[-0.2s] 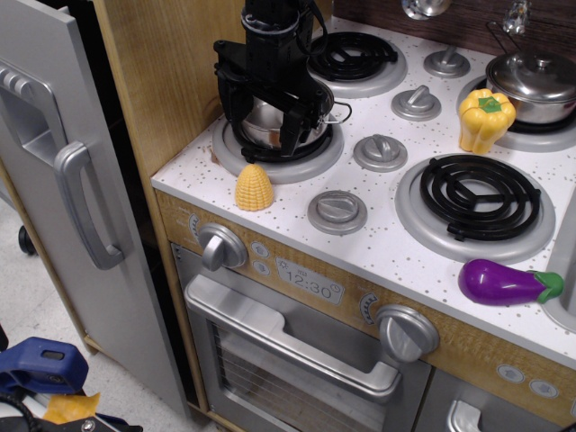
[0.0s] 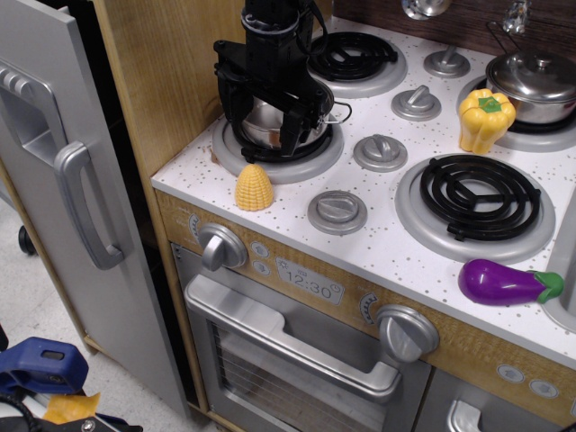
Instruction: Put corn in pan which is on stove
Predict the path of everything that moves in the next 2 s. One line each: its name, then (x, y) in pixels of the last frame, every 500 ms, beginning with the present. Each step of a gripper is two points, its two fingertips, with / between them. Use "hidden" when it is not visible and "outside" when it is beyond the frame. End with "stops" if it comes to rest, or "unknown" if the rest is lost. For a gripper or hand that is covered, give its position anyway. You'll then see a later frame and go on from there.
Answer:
yellow toy corn cob: (254, 188) (254, 188) (252, 188) (248, 186) (243, 179)
black robot gripper: (238, 131)/(288, 155) (229, 157)/(278, 181) (225, 179)/(270, 200) (226, 191)/(264, 206) (221, 183)/(259, 199)

